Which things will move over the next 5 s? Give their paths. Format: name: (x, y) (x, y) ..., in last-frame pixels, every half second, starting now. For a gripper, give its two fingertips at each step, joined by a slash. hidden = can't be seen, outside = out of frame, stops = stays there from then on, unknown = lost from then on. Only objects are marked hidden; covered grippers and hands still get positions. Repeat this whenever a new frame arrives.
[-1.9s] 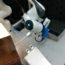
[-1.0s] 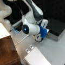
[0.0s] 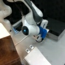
black jewelry box lid with grey lining: (53, 25) (53, 25) (53, 25) (53, 24) (53, 23) (53, 22) (53, 21) (54, 19) (54, 18) (54, 17) (54, 16)
robot gripper: (48, 29)/(46, 34) (48, 30)/(46, 33) (48, 30)/(47, 31) (49, 29)/(48, 30) (49, 26)/(49, 27) (50, 24)/(50, 25) (50, 22)/(50, 23) (51, 18)/(51, 19) (51, 15)/(51, 16) (51, 13)/(51, 14) (52, 11)/(52, 12)

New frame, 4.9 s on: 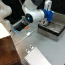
black jewelry box lid with grey lining: (54, 16) (55, 15) (55, 15) (56, 14) (57, 14) (57, 13) (58, 13) (59, 13) (59, 12) stops
robot gripper: (52, 12)/(52, 13) (53, 10)/(53, 11) (54, 9)/(54, 10) (55, 8)/(55, 9) (57, 6)/(57, 7) (59, 5)/(58, 6) (60, 5)/(60, 6) (61, 4)/(60, 8) (61, 3)/(59, 9) (57, 5)/(55, 11) (52, 10)/(50, 15)

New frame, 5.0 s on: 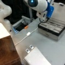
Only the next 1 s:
robot gripper: (52, 10)/(50, 15) (48, 13)/(45, 18) (43, 17)/(39, 21)

